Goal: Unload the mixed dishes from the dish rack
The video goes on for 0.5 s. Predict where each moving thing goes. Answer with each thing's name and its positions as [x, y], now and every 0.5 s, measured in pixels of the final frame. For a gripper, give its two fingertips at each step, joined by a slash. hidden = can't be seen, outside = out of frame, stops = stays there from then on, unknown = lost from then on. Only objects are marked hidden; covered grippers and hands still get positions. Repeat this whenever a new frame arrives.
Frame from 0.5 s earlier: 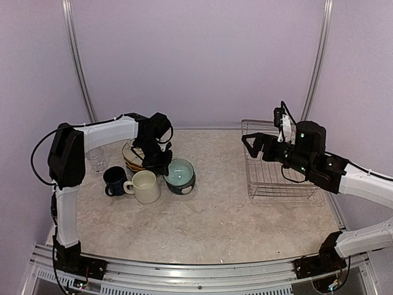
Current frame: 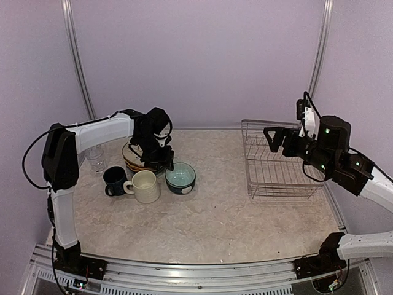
robot's left gripper: [160, 169]/[173, 170] [141, 116]/[163, 113]
robot's right gripper: [265, 130]/[288, 132] [287, 112]/[312, 111]

